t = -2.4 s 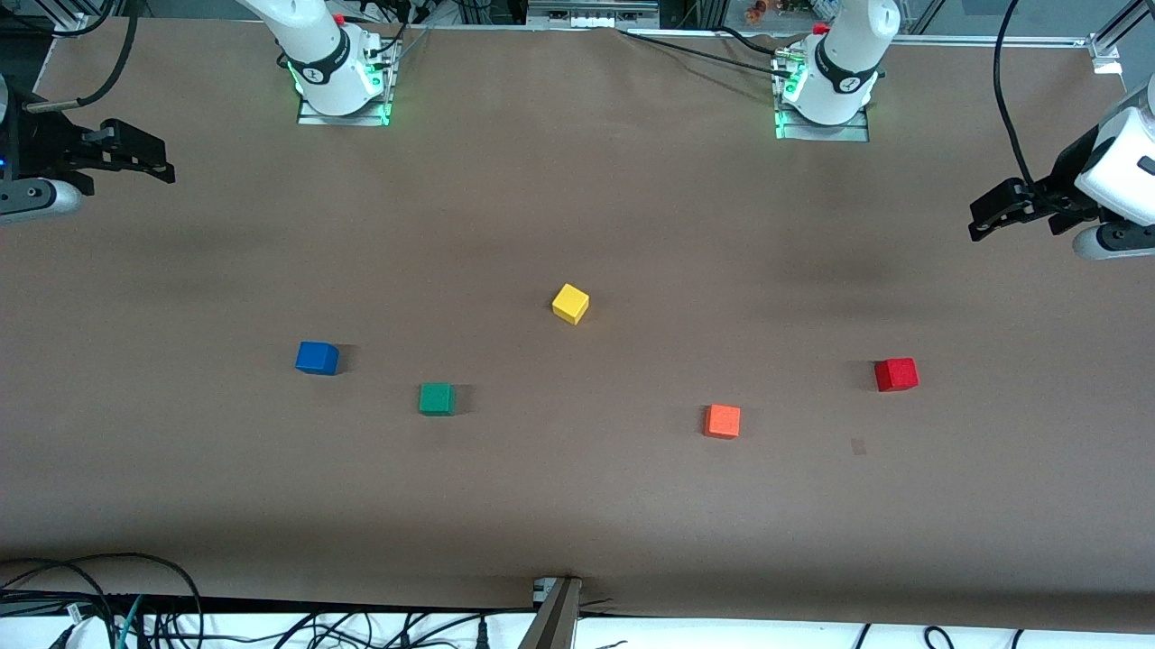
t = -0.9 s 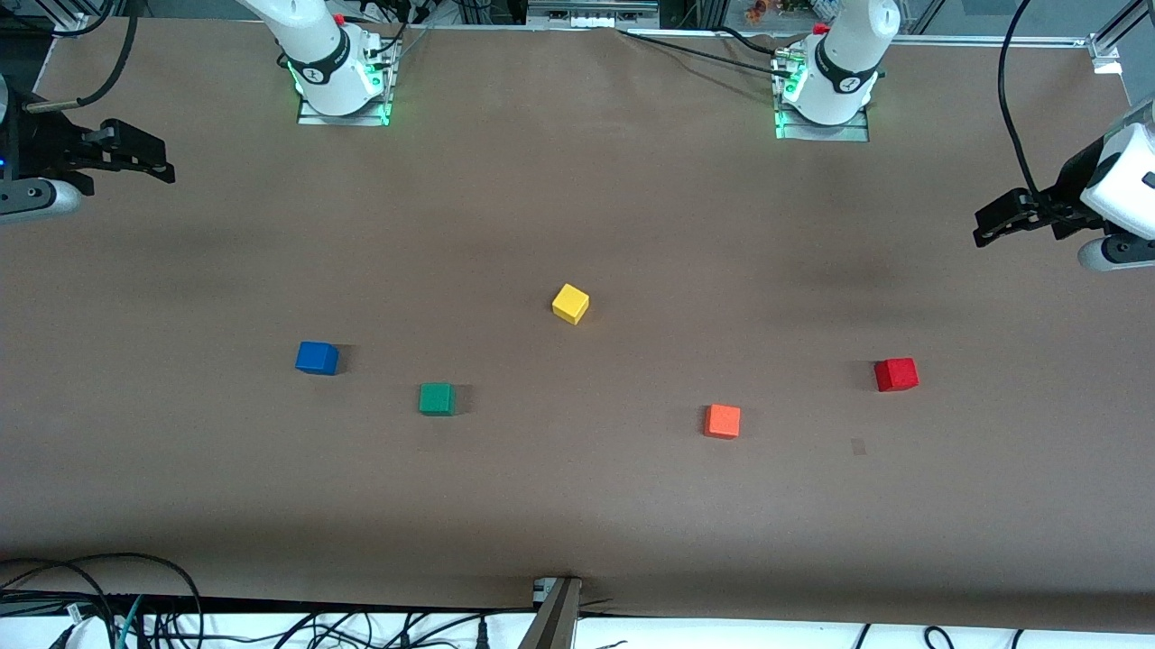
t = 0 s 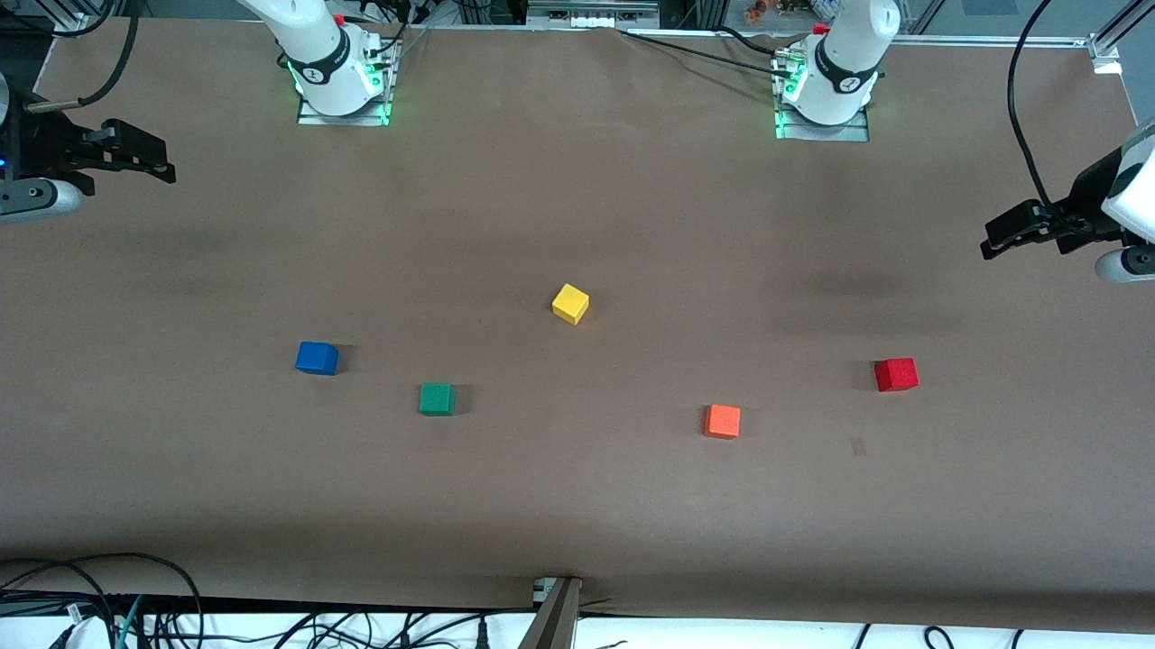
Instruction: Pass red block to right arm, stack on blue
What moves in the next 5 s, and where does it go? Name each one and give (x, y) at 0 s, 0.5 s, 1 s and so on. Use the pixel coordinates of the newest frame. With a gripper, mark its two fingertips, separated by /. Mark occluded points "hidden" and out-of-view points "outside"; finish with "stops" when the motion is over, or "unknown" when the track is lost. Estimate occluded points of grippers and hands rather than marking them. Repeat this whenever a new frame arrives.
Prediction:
robot's left gripper: (985, 251)/(1055, 246) (982, 264)/(1052, 259) (982, 274)/(1053, 268) (1040, 259)/(1126, 257) (1111, 245)/outside outside outside (1114, 320)/(1148, 369) (1035, 334)/(1055, 381) (966, 331)/(972, 379) (927, 341)/(933, 388)

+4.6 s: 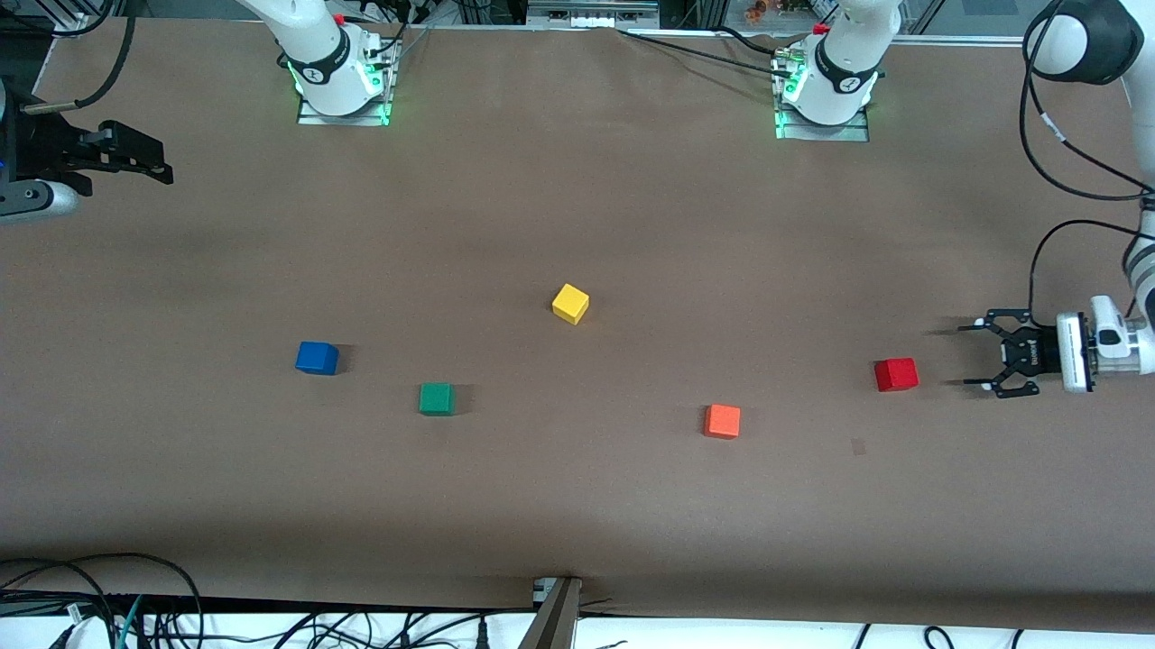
red block: (897, 373) (897, 373) (897, 373) (897, 373) (895, 379) (876, 379) (791, 363) (676, 341) (580, 335) (503, 324) (494, 321)
robot's left gripper: (958, 333)/(964, 381) (923, 342)/(930, 389) (902, 350)/(909, 396) (889, 354)/(895, 399) (884, 371)/(890, 398) (867, 371)/(872, 398) (788, 349)/(782, 379) (669, 324)/(659, 357) (573, 315)/(564, 351) (489, 301)/(485, 338) (485, 301)/(482, 340)
robot's right gripper: (93, 188)/(167, 177) (96, 189)/(171, 178) (103, 202)/(178, 190) (109, 202)/(183, 192) (117, 211)/(191, 201) (148, 247)/(217, 238) (192, 247)/(256, 233) (310, 283)/(353, 267) (397, 310)/(435, 306) (480, 299)/(524, 304) (459, 311)/(502, 317)

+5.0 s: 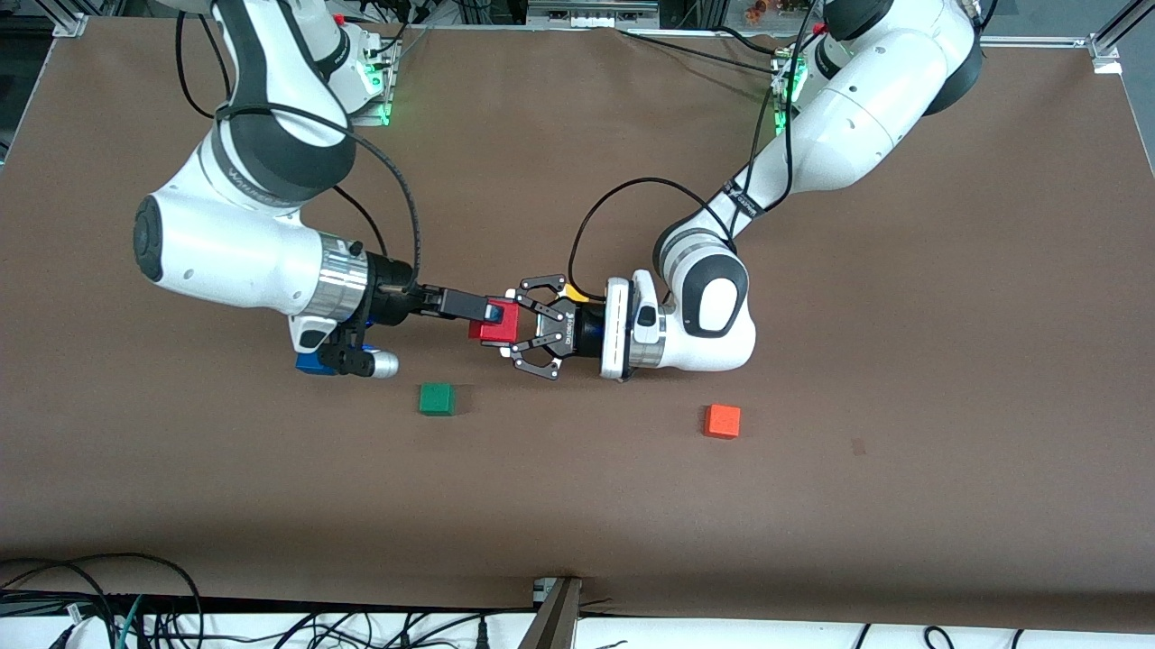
red block: (494, 321) (492, 318) (488, 314) (484, 315) (474, 319) (418, 341) (352, 353) (320, 353) (303, 353) stops
robot's left gripper: (485, 301)/(482, 340) (483, 298)/(480, 337) (480, 294)/(476, 333) (479, 293)/(475, 332) (501, 297)/(497, 361) (620, 332)/(613, 399) (786, 354)/(782, 416) (863, 367)/(857, 424) (956, 321)/(956, 385) (971, 268)/(1005, 328) (983, 246)/(1044, 293)
robot's right gripper: (458, 312)/(500, 317) (454, 315)/(495, 320) (469, 318)/(505, 323) (480, 320)/(505, 323) (475, 323)/(499, 327) (402, 353)/(435, 352) (329, 365)/(361, 364) (304, 358)/(335, 359) (284, 359)/(315, 362) stops

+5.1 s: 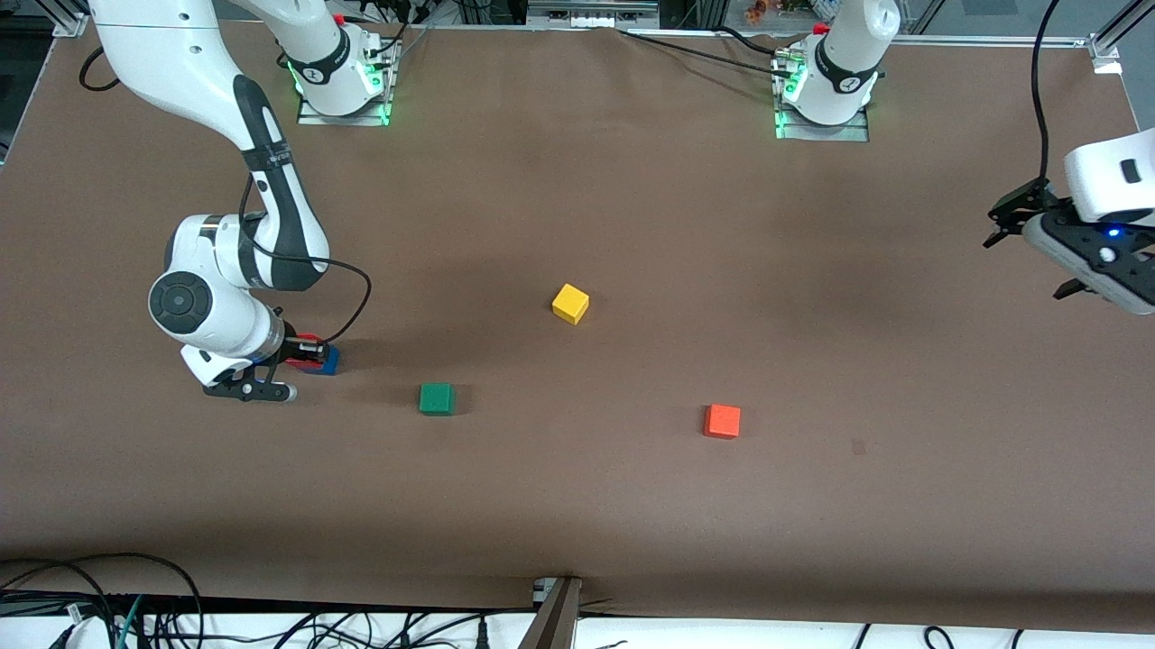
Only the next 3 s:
robot's left gripper: (991, 244)/(1055, 290) (991, 228)/(1059, 271) (982, 225)/(1061, 246) (966, 220)/(1044, 233) (969, 217)/(1048, 230) (989, 216)/(1071, 228) (985, 220)/(1067, 232)
robot's right gripper: (286, 356)/(317, 359) (264, 364)/(316, 369) (212, 359)/(274, 360) (161, 318)/(232, 310) (123, 242)/(199, 229) (74, 159)/(152, 147) (104, 170)/(182, 157)

